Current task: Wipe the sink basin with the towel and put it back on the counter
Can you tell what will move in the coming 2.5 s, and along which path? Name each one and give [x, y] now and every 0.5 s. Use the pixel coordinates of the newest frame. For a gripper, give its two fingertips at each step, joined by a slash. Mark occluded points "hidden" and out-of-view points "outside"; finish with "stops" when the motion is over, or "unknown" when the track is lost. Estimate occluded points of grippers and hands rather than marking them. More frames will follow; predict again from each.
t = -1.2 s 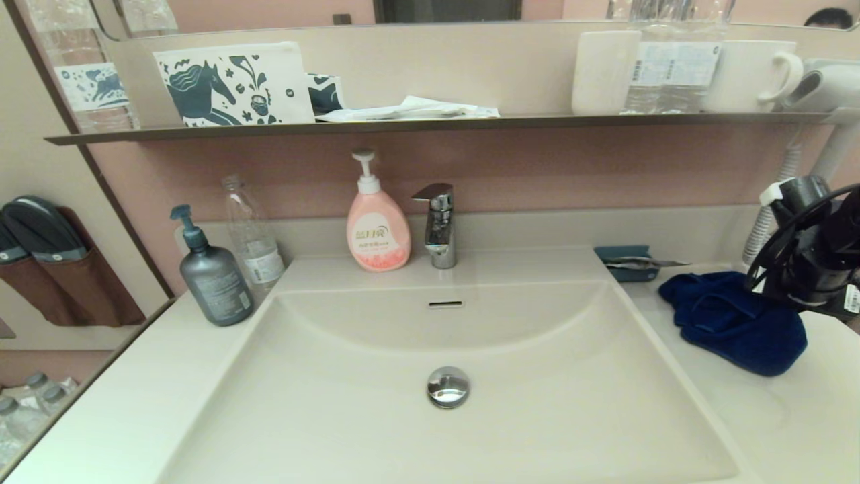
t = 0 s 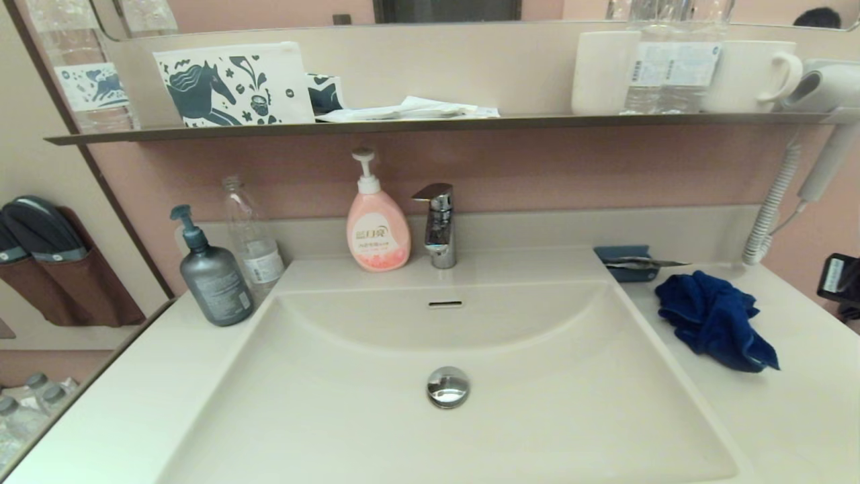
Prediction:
robot's right gripper: [835, 307]/[837, 307] outside outside outside outside outside

